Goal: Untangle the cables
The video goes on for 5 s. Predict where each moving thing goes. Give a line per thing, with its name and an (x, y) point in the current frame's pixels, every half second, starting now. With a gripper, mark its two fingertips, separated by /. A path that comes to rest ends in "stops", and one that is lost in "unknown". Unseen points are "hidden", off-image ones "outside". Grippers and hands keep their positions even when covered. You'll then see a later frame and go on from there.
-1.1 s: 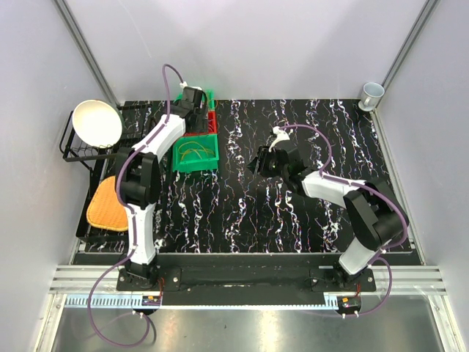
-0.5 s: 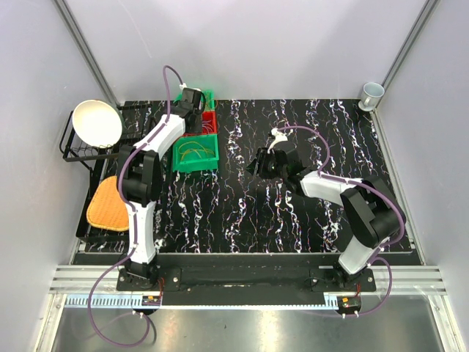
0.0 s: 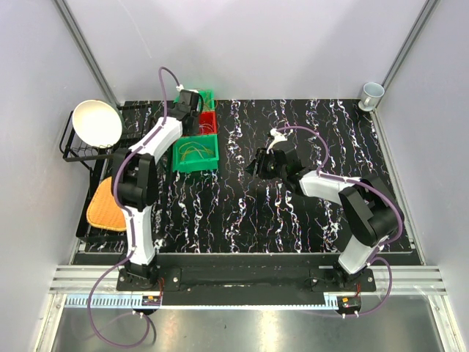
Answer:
left gripper: (188, 133)/(196, 133) (187, 144)/(194, 143) (187, 149)/(195, 149) (188, 152)/(196, 152) (194, 144)/(205, 143) (194, 161)/(197, 149) (195, 178)/(195, 158) (194, 181)/(193, 162) (186, 187)/(185, 169) (174, 199)/(172, 181) (163, 210)/(163, 193)
right gripper: (245, 169)/(252, 175) (245, 170)/(251, 176) (244, 171)/(250, 177) (243, 170)/(250, 176) (243, 170)/(250, 176) (243, 170)/(250, 176) (243, 170)/(250, 176) (242, 170)/(249, 176) (241, 170)/(249, 176) (251, 163)/(259, 171) (270, 151)/(275, 160)

